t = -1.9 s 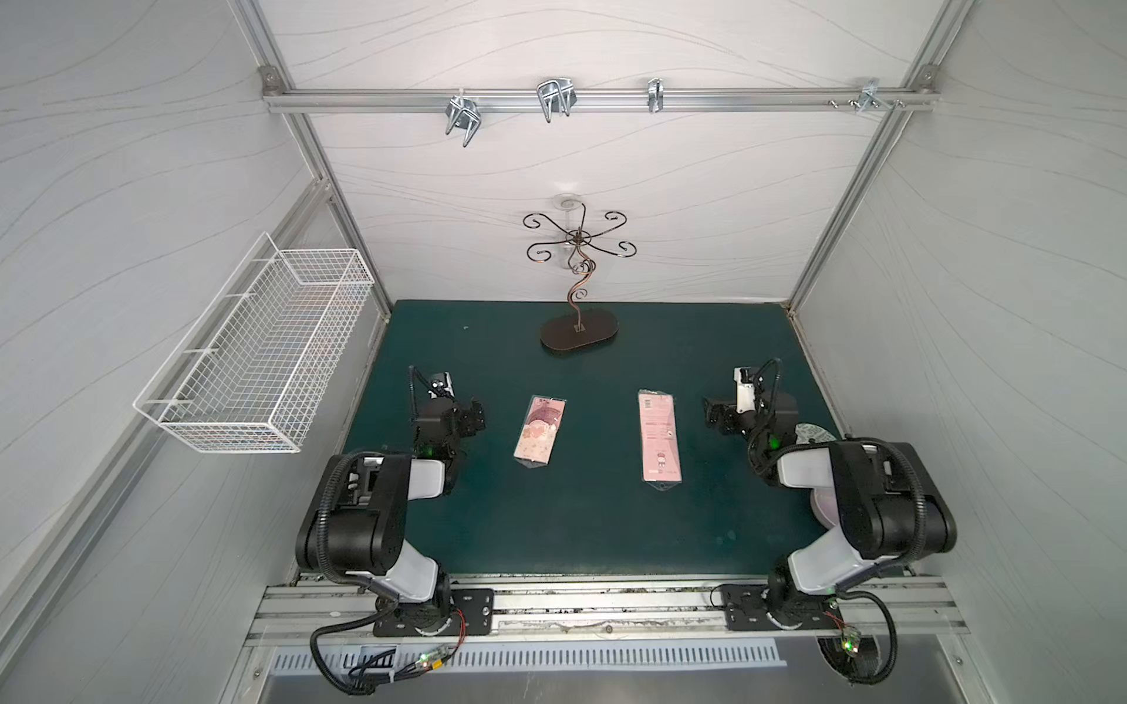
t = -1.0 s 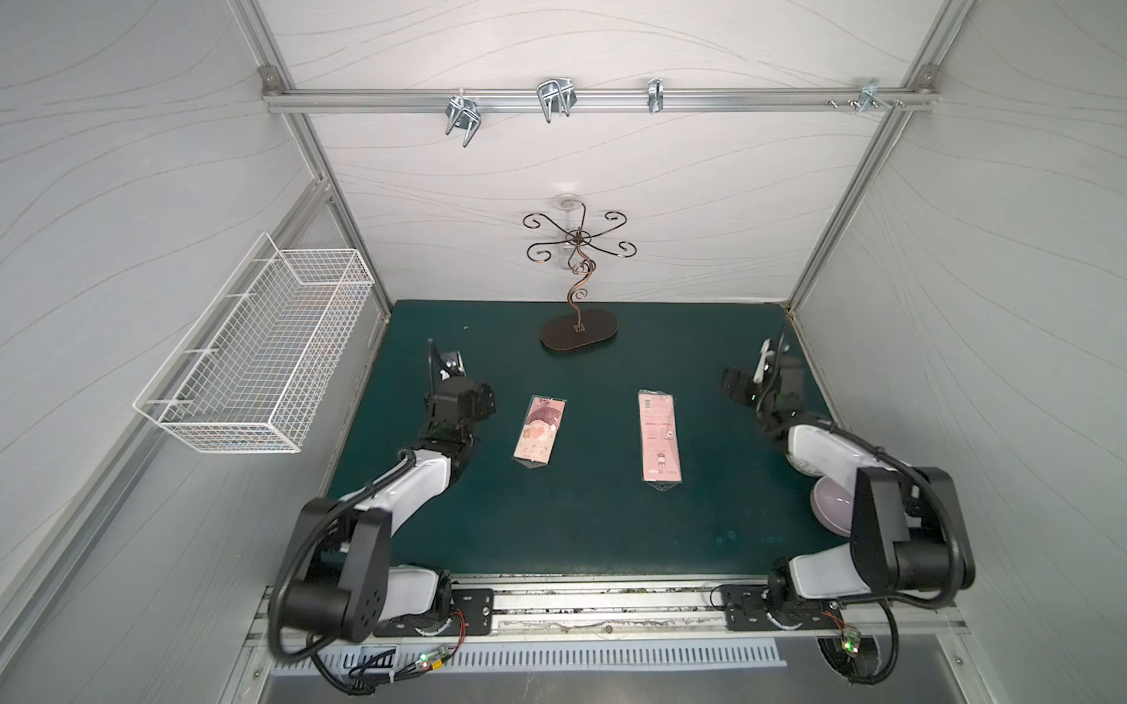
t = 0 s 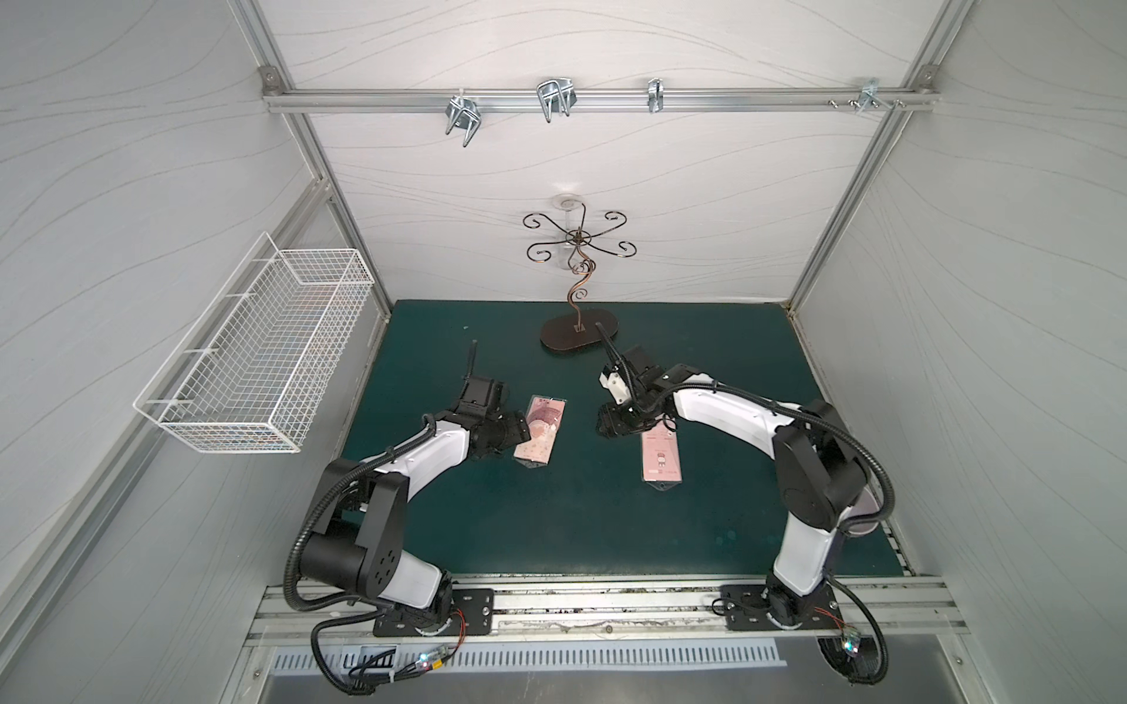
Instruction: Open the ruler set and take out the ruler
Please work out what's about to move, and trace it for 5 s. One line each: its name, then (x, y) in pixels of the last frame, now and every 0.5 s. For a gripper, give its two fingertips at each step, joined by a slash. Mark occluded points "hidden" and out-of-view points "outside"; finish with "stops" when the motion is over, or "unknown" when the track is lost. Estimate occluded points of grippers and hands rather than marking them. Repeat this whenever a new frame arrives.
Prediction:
pink ruler set pouch: (539, 431) (539, 431) (546, 433) (549, 436) (558, 445) (581, 428) (578, 414) (578, 410) (574, 413) stops
clear protractor: (542, 421) (542, 421) (548, 422) (546, 426) (553, 435) (574, 420) (570, 403) (572, 400) (570, 402) stops
left gripper: (530, 438)/(525, 421) (534, 421)/(530, 410) (532, 433)/(530, 415) (535, 435)/(530, 419) (541, 436)/(535, 422) (537, 435)/(533, 426) (565, 415)/(558, 403) (570, 407)/(565, 398) stops
right gripper: (597, 431)/(599, 414) (551, 415)/(549, 400) (542, 417)/(539, 401) (551, 421)/(546, 407) (560, 428)/(555, 414) (590, 407)/(588, 400) (586, 392)/(585, 387) (588, 391)/(586, 385) (584, 396)/(580, 382) (581, 402)/(574, 383) (589, 408)/(582, 388)

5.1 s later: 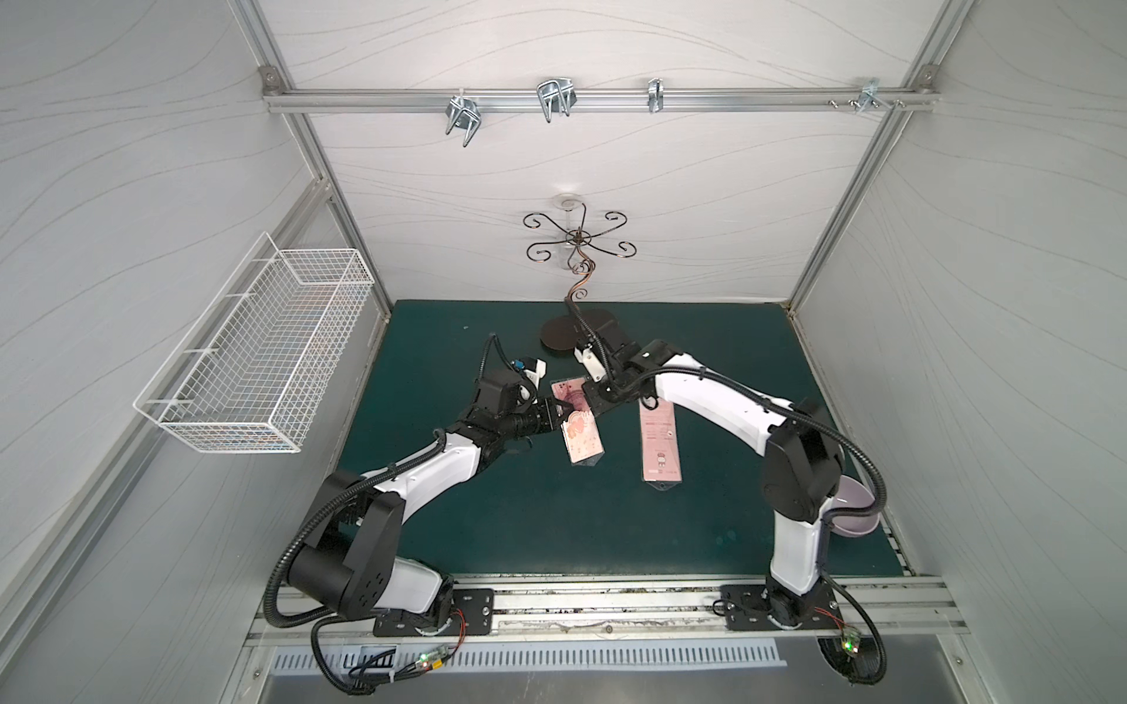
pink ruler set pouch: (576, 421) (555, 411) (555, 414) (555, 416) (555, 418) (554, 419) (551, 417) (551, 417) (553, 417) (551, 419) (547, 427)
clear protractor: (572, 410) (551, 400) (551, 403) (551, 405) (551, 407) (551, 408) (550, 407) (549, 407) (549, 407) (549, 408) (545, 417)
left gripper: (572, 412)/(570, 405) (550, 404)/(548, 398) (551, 405)/(549, 400) (551, 407)/(549, 402) (551, 409)/(549, 404) (551, 410)/(549, 405) (548, 410)/(546, 405) (548, 410)/(546, 405) (548, 410)/(546, 405) (548, 412)/(546, 406) (544, 421)/(542, 416)
right gripper: (592, 408)/(585, 389) (606, 399)/(609, 383) (585, 401)/(588, 384) (568, 404)/(572, 386) (566, 407)/(570, 391) (569, 409)/(572, 394) (589, 410)/(587, 394) (580, 397)/(583, 389) (558, 394)/(562, 387) (560, 404)/(562, 397) (554, 414)/(555, 406)

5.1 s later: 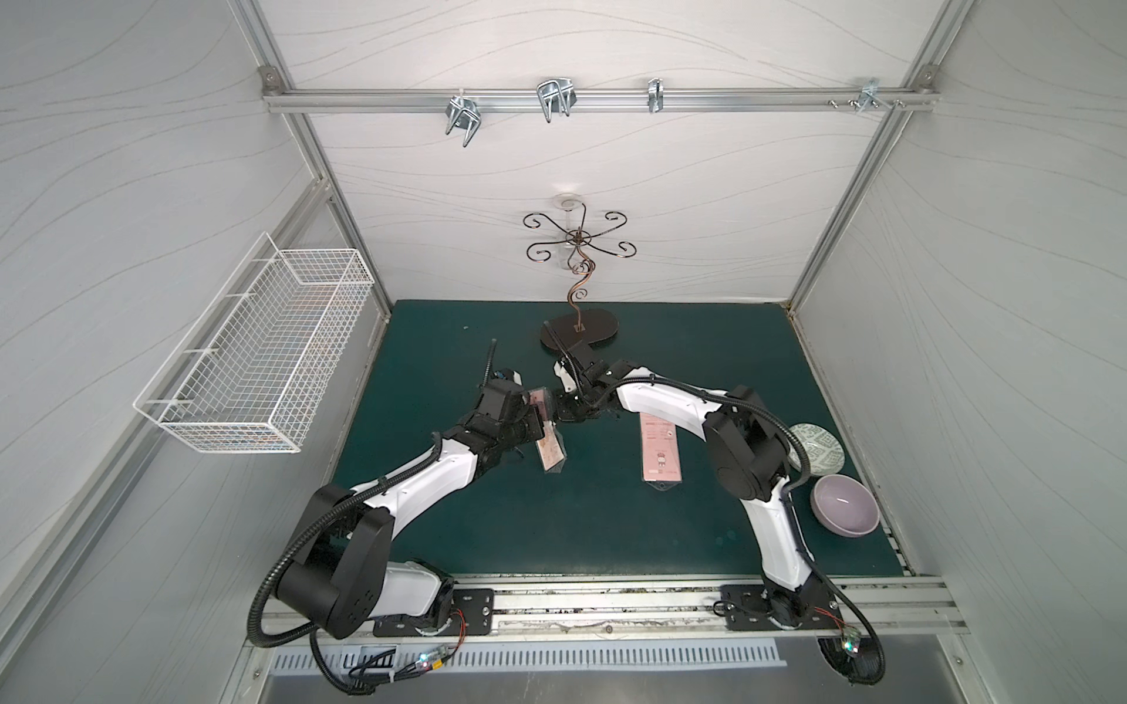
pink ruler set pouch: (546, 429) (556, 438) (576, 445) (582, 439) (586, 440) (585, 440) (587, 442) (580, 439) (548, 431) (542, 439) (541, 438)
clear protractor: (544, 419) (555, 427) (578, 435) (584, 430) (588, 431) (587, 432) (588, 433) (581, 430) (551, 422) (545, 431) (544, 429)
left gripper: (542, 424)/(541, 419) (542, 426)/(540, 417) (549, 424)/(545, 407) (577, 430)/(575, 412) (574, 438)/(572, 420) (576, 436)/(574, 419) (584, 432)/(582, 421) (583, 425)/(581, 420) (562, 418)/(560, 413) (557, 426)/(555, 421) (557, 426)/(555, 421)
right gripper: (553, 417)/(553, 408) (570, 426)/(570, 419) (594, 430)/(594, 425) (590, 422)/(590, 417) (590, 421)/(590, 415) (590, 421)/(590, 416) (592, 422)/(592, 417) (592, 420)/(593, 415) (587, 407)/(589, 401) (575, 400)/(579, 394) (560, 413)/(563, 405)

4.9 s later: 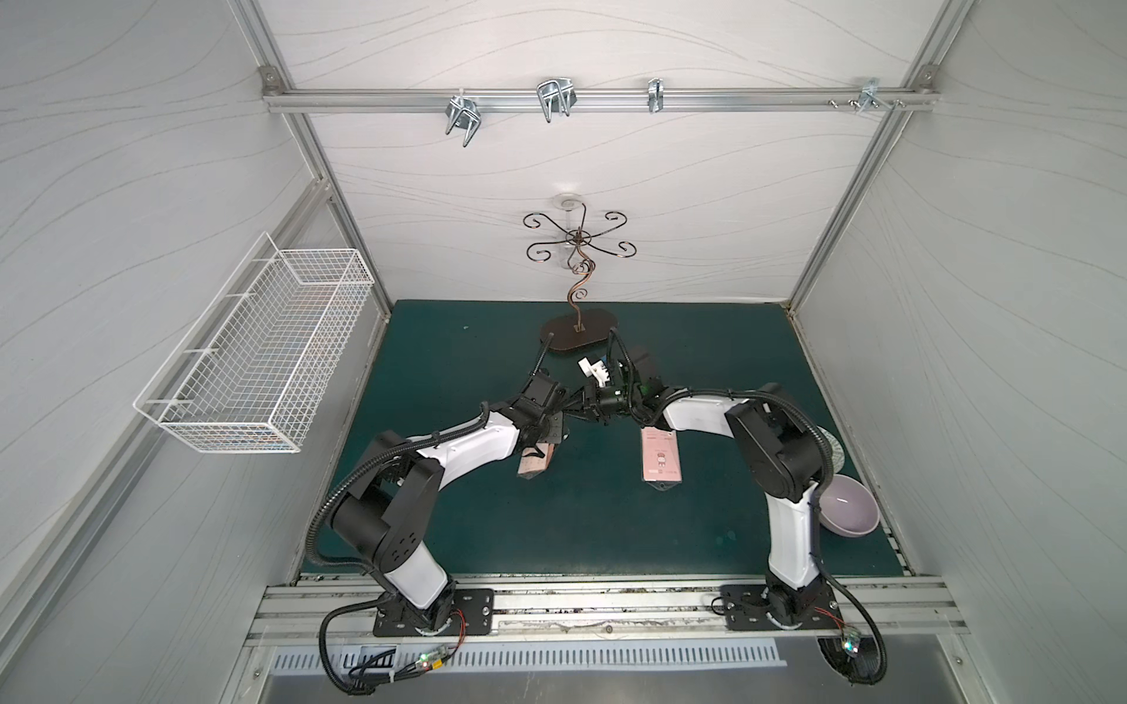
pink ruler set pouch: (541, 438) (542, 438) (544, 436) (549, 436) (555, 436) (561, 436) (565, 438) stops
clear protractor: (544, 429) (546, 429) (548, 428) (553, 428) (558, 427) (565, 427) (568, 430) stops
left gripper: (557, 426)/(555, 421) (557, 428)/(555, 422) (558, 426)/(557, 421) (562, 426)/(560, 421) (564, 426)/(562, 421) (569, 427)/(567, 421) (578, 428)/(576, 423) (590, 435)/(589, 430) stops
right gripper: (560, 408)/(563, 401) (562, 429)/(563, 421) (563, 429)/(563, 421) (569, 424)/(569, 419) (579, 414)/(579, 409) (586, 406)/(588, 400) (607, 404)/(609, 398) (617, 409)/(620, 402) (596, 423)/(598, 415) stops

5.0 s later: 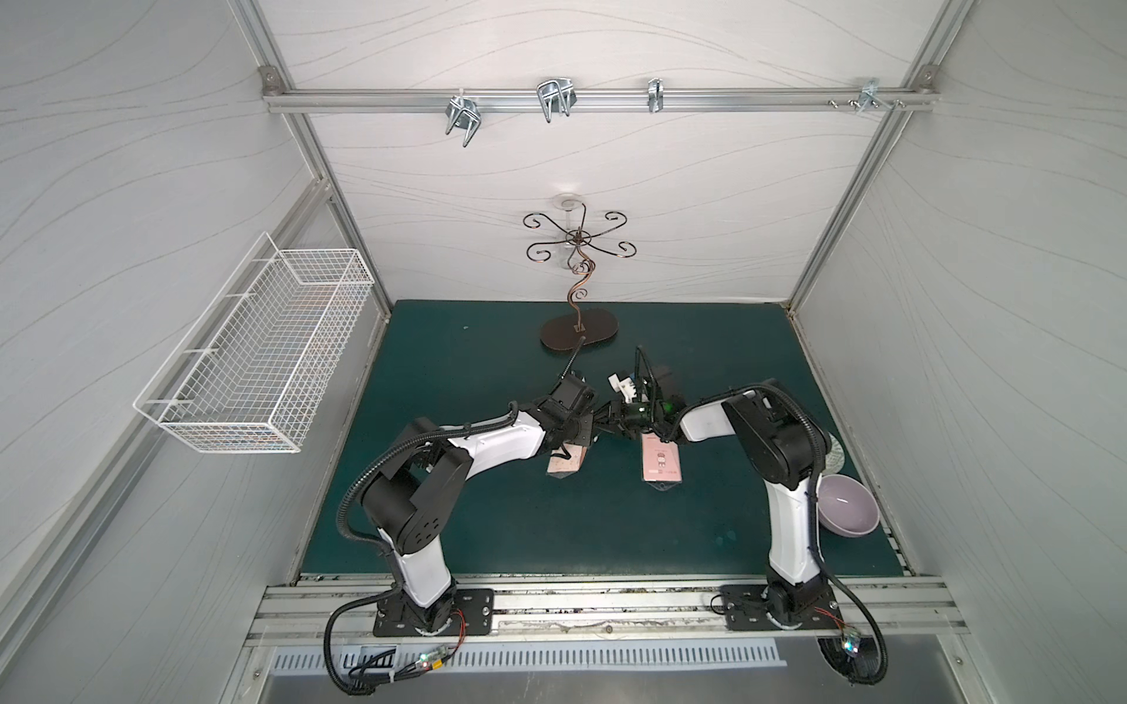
pink ruler set pouch: (570, 440) (572, 441) (571, 442) (561, 441) (545, 441) (538, 442) (537, 442) (537, 441) (538, 438) stops
clear protractor: (574, 431) (575, 431) (576, 431) (579, 427) (589, 426) stops
left gripper: (586, 431)/(585, 426) (585, 432)/(583, 427) (585, 433)/(583, 428) (578, 432)/(576, 427) (564, 430)/(562, 425) stops
right gripper: (590, 422)/(592, 414) (589, 420)/(589, 412) (589, 418)/(589, 412) (593, 412)/(593, 408) (602, 409)/(602, 406) (609, 405)/(609, 401) (609, 400)/(611, 393) (600, 404)/(603, 395) (586, 411)/(589, 402) (572, 419)/(574, 410) (564, 424)/(566, 415)

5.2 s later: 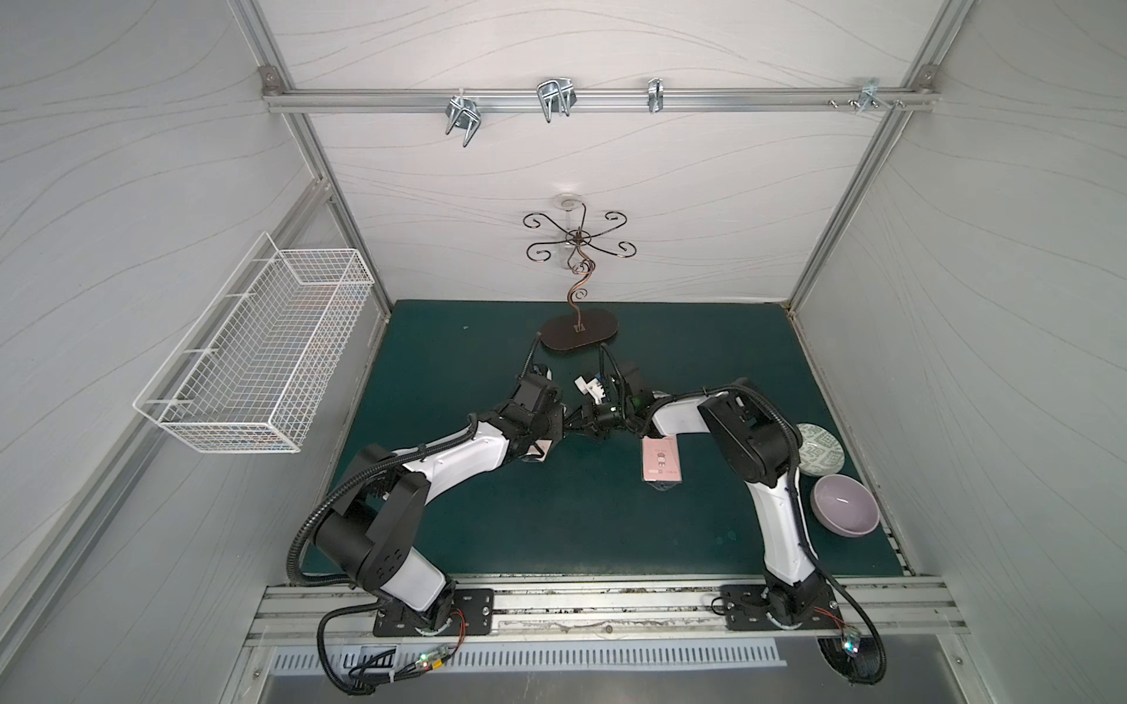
right gripper: (563, 426)/(565, 417) (565, 421)/(567, 414) (574, 419)/(574, 414) (577, 410)/(578, 404) (573, 405)/(575, 398) (562, 420)/(563, 412) (563, 433)/(563, 425) (562, 432)/(562, 424) (564, 426)/(564, 420) (569, 424)/(569, 419) (574, 424)/(574, 419)

